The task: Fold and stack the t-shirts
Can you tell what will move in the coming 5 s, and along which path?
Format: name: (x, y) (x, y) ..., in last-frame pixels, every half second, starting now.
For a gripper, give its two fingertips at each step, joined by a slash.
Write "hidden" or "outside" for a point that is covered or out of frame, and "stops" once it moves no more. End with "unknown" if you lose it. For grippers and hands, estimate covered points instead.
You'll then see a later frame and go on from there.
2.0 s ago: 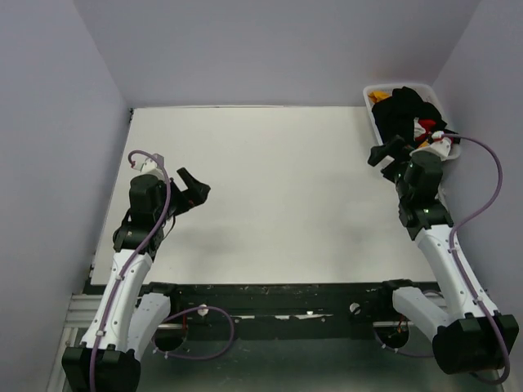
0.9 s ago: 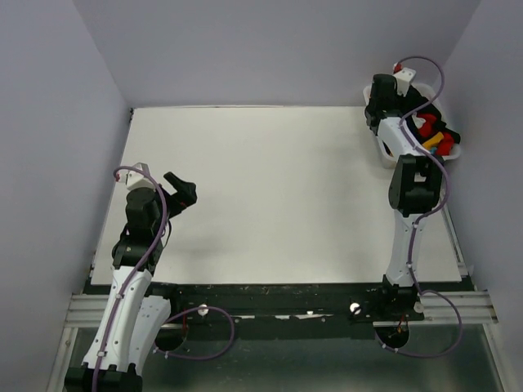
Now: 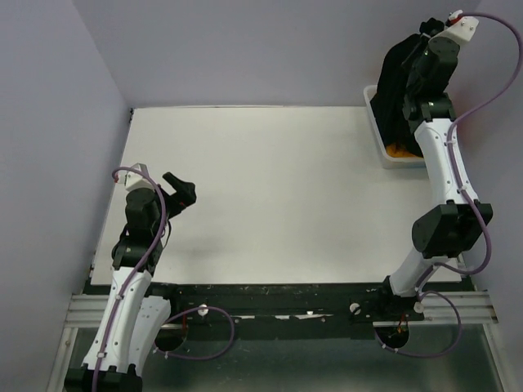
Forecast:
black t-shirt: (404, 91) (396, 59) (339, 82) (279, 153) (276, 202) (274, 206) (274, 206) (274, 206) (273, 205) (271, 202) (271, 196)
robot's left gripper: (168, 196)/(192, 183) (167, 196)/(191, 183) (175, 197)/(198, 188) (179, 202)/(199, 194) (205, 224)/(226, 212) (248, 241)/(276, 240) (281, 239)/(310, 243) (273, 245)/(292, 248) (281, 243)/(283, 244) (266, 228)/(267, 228) (239, 216)/(240, 216)
robot's right gripper: (419, 45)/(420, 46) outside (340, 25)/(341, 25) (300, 88)/(300, 88) (279, 152)/(304, 159) (324, 181)/(349, 192) (327, 199)/(352, 211) (331, 198)/(356, 211) (331, 198)/(356, 211) (320, 211)/(343, 219) (328, 211)/(329, 211)

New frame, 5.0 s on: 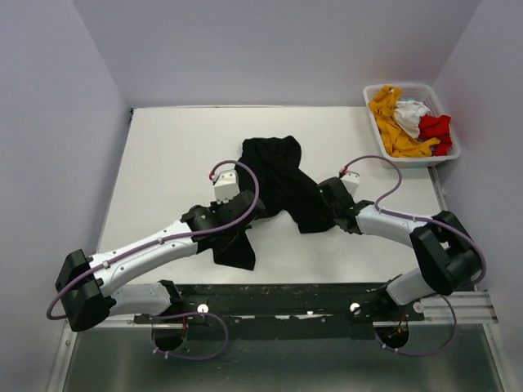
black t-shirt: (271, 196) (274, 186) (284, 211) (279, 216) (279, 216) (279, 216) (282, 215) (285, 204) (260, 172) (244, 127) (269, 90)
robot's left gripper: (239, 217)/(240, 216) (206, 195)/(207, 195) (210, 203)/(211, 202) (180, 213)/(204, 196) (230, 249)/(258, 247) (238, 245)/(259, 241) (240, 244)/(240, 243) (189, 191)/(190, 190) (135, 138)/(136, 138) (133, 38)/(133, 38) (131, 82)/(132, 82)
robot's right gripper: (328, 211)/(328, 211) (354, 150)/(354, 150) (366, 161)/(367, 161) (365, 181)/(365, 181) (364, 181)/(365, 182) (365, 182)/(365, 183) (366, 182)/(366, 182) (376, 149)/(376, 149) (406, 78)/(406, 78) (365, 21)/(365, 21) (390, 48)/(391, 49)

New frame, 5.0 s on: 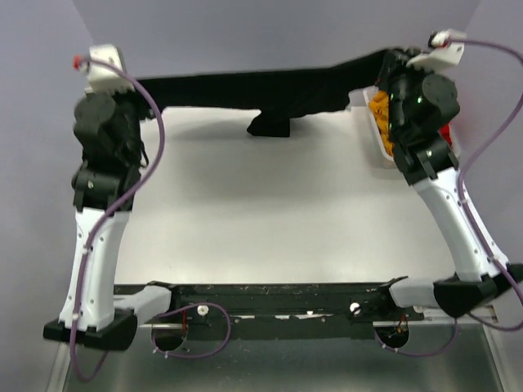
black t-shirt: (270, 90) (266, 162) (267, 178) (265, 185) (264, 195) (263, 198) (267, 206) (271, 212) stops
robot's left gripper: (132, 85)/(133, 85) (203, 211)/(204, 211) (190, 246)/(191, 246) (175, 248)/(176, 247) (161, 256)/(183, 232) (198, 222)/(221, 206) (200, 232)/(223, 216) (198, 236)/(221, 219) (202, 219)/(226, 205) (199, 225)/(223, 211) (197, 229)/(221, 215)
robot's right gripper: (389, 51)/(390, 51) (352, 200)/(353, 200) (359, 231)/(360, 232) (357, 234)/(362, 236) (343, 225)/(370, 238) (310, 183)/(334, 191) (321, 193)/(344, 205) (335, 191)/(359, 204) (311, 131)/(336, 134) (318, 138)/(327, 138) (323, 132)/(325, 132)

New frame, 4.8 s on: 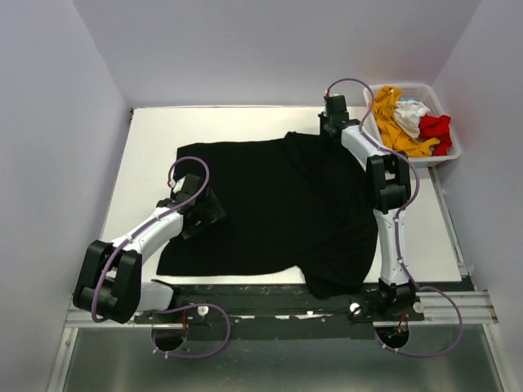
black t-shirt: (272, 212) (268, 219) (266, 223) (266, 223) (266, 223) (266, 223) (266, 223) (268, 220) (270, 213) (271, 210) (272, 209)
robot's left gripper: (197, 230)/(221, 216) (198, 224)/(222, 209) (199, 222)/(223, 208) (202, 228)/(226, 213) (203, 228)/(227, 214) (203, 228)/(227, 214) (203, 229)/(227, 215) (206, 228)/(229, 214) (207, 227)/(230, 213) stops
robot's right gripper: (323, 137)/(325, 137) (295, 186)/(299, 185) (283, 213)/(310, 208) (279, 196)/(304, 195) (278, 195)/(298, 196) (278, 197)/(291, 197) (285, 196)/(287, 196) (295, 164)/(297, 164) (327, 123)/(329, 123) (321, 122)/(345, 123) (319, 164)/(341, 172)

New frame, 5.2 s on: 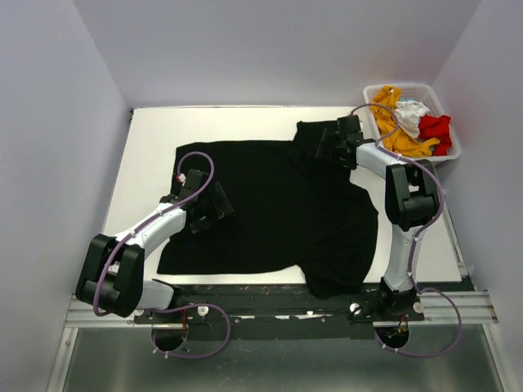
black t-shirt: (272, 209) (277, 203) (283, 192) (283, 192) (283, 192) (283, 192) (283, 192) (283, 192) (283, 192) (282, 194) (280, 195)
robot's left gripper: (209, 225)/(233, 213) (212, 221)/(236, 209) (215, 207)/(238, 195) (202, 210)/(226, 197) (178, 252)/(198, 231) (183, 237)/(193, 218) (189, 231)/(189, 231) (189, 231)/(190, 230) (189, 231)/(189, 231) (187, 236)/(187, 235) (185, 244)/(185, 244)
robot's right gripper: (318, 157)/(341, 165) (319, 135)/(341, 142) (329, 122)/(350, 130) (313, 128)/(336, 130) (304, 164)/(328, 164) (311, 161)/(336, 162) (313, 178)/(338, 182) (302, 255)/(323, 250) (317, 272)/(333, 269) (321, 271)/(321, 271) (331, 275)/(331, 275)

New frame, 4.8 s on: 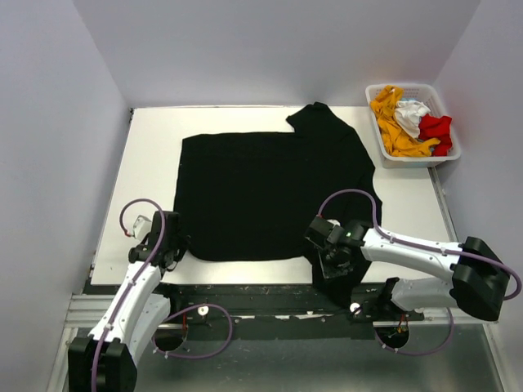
black t-shirt: (280, 198) (280, 190) (279, 182) (279, 176) (279, 176) (279, 176) (279, 176) (281, 169) stops
robot's left gripper: (185, 243)/(186, 243) (189, 239)/(189, 238) (189, 216)/(189, 216) (190, 200)/(191, 198) (181, 205)/(197, 182) (197, 210)/(216, 191) (195, 187)/(215, 170) (183, 176)/(202, 157) (221, 197)/(244, 184) (221, 204)/(243, 190) (221, 204)/(243, 191)
robot's right gripper: (327, 280)/(328, 280) (329, 244)/(329, 244) (335, 204)/(335, 204) (331, 187)/(331, 187) (321, 162)/(337, 156) (307, 178)/(333, 178) (303, 184)/(328, 185) (307, 147)/(333, 148) (304, 158)/(329, 157) (299, 170)/(323, 172) (283, 145)/(305, 148)

